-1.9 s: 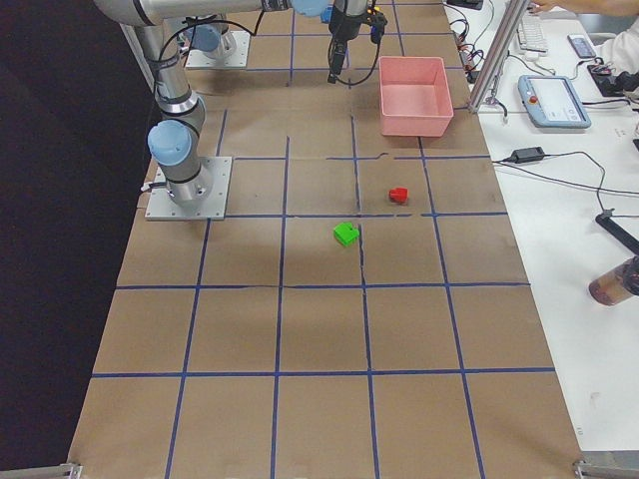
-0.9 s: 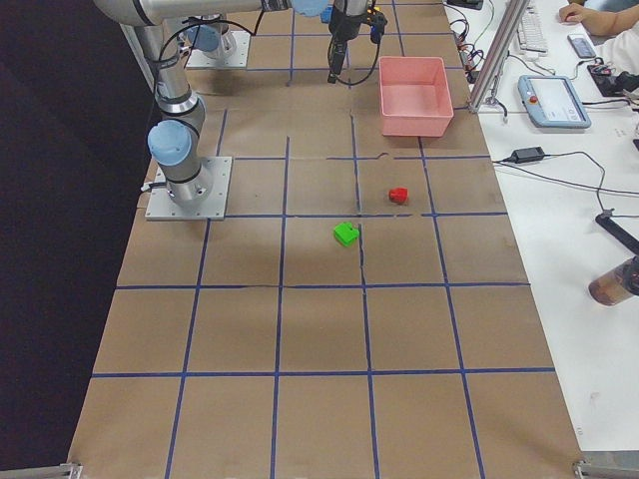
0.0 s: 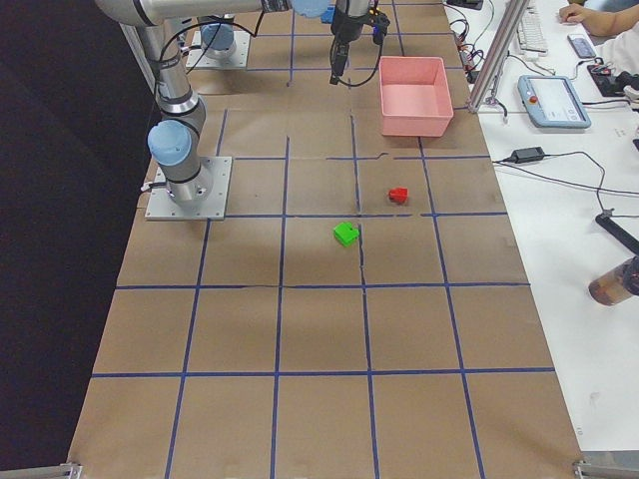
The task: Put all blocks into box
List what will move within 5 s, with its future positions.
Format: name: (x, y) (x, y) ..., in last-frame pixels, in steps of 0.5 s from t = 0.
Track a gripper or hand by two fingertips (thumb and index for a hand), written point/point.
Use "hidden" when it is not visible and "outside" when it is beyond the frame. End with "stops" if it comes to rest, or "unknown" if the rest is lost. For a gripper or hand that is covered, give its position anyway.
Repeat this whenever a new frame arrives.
green block: (346, 234) (346, 234) (346, 234) (346, 234) (346, 234) (346, 234) (346, 234) (346, 234) (346, 234) (355, 229) (378, 216)
blue block: (332, 15) hidden hidden hidden hidden (368, 7) (398, 33) (403, 52) (402, 69) (401, 82) (401, 89)
left gripper: (333, 84)/(335, 77) (350, 125)/(344, 109) (366, 167)/(352, 141) (369, 190)/(352, 164) (371, 212)/(351, 187) (371, 230)/(350, 207) (366, 235)/(344, 212) (361, 238)/(342, 218) (357, 241)/(341, 223) (363, 238)/(349, 222) (385, 225)/(371, 210)
right gripper: outside outside outside outside outside outside (408, 39)/(409, 33) (408, 53)/(409, 47) (407, 70)/(408, 64) (408, 71)/(409, 64) (411, 44)/(411, 38)
person's hand: (566, 19)/(560, 17) (566, 19)/(560, 17) (566, 19)/(560, 17) (566, 19)/(560, 17) (566, 19)/(560, 17) (568, 21)/(561, 18) (576, 30)/(569, 26) stops

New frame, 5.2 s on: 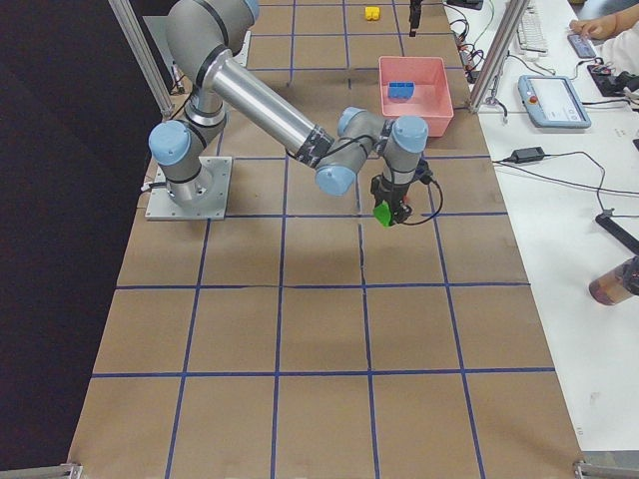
green block: (385, 213) (406, 149) (415, 123) (416, 119) (418, 115) hidden hidden hidden hidden (418, 115) hidden
red block: (398, 196) (398, 196) (398, 196) (398, 196) (398, 196) (398, 196) (398, 196) (398, 196) (398, 196) (402, 184) (410, 157)
yellow block: (372, 13) (372, 13) (372, 13) (372, 13) (372, 13) (383, 17) (395, 22) (407, 31) (409, 61) (410, 80) (410, 80)
left gripper: (392, 222)/(378, 206) (410, 158)/(400, 143) (415, 126)/(409, 112) (413, 112)/(410, 100) (412, 98)/(410, 88) (410, 125)/(411, 117) (409, 160)/(411, 152) (407, 190)/(410, 183) (400, 197)/(403, 189) (400, 190)/(402, 181) (408, 162)/(410, 153)
right gripper: (412, 36)/(412, 29) outside outside outside outside outside outside (408, 36)/(408, 29) (410, 64)/(410, 58) (411, 81)/(411, 75) outside

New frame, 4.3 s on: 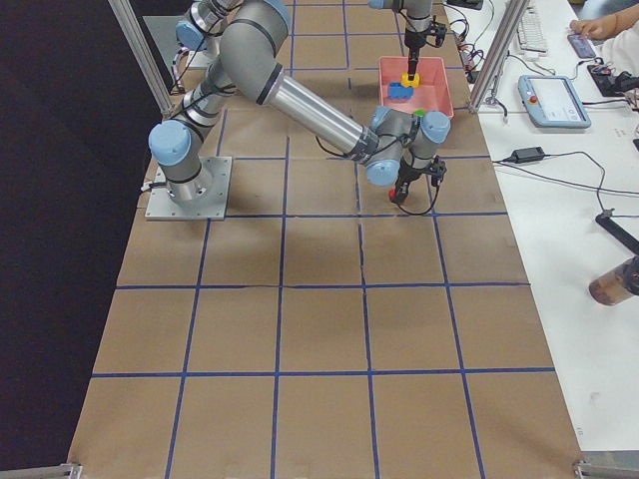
red block: (398, 196) (407, 168) (415, 140) (421, 119) hidden hidden hidden hidden hidden hidden hidden
left gripper: (396, 202)/(398, 193) (405, 173)/(407, 164) (413, 144)/(415, 136) (418, 120)/(420, 112) (414, 111)/(416, 103) (410, 101)/(412, 93) (406, 91)/(407, 83) (393, 86)/(394, 78) (372, 87)/(373, 80) (351, 89)/(351, 81) (337, 90)/(337, 82)

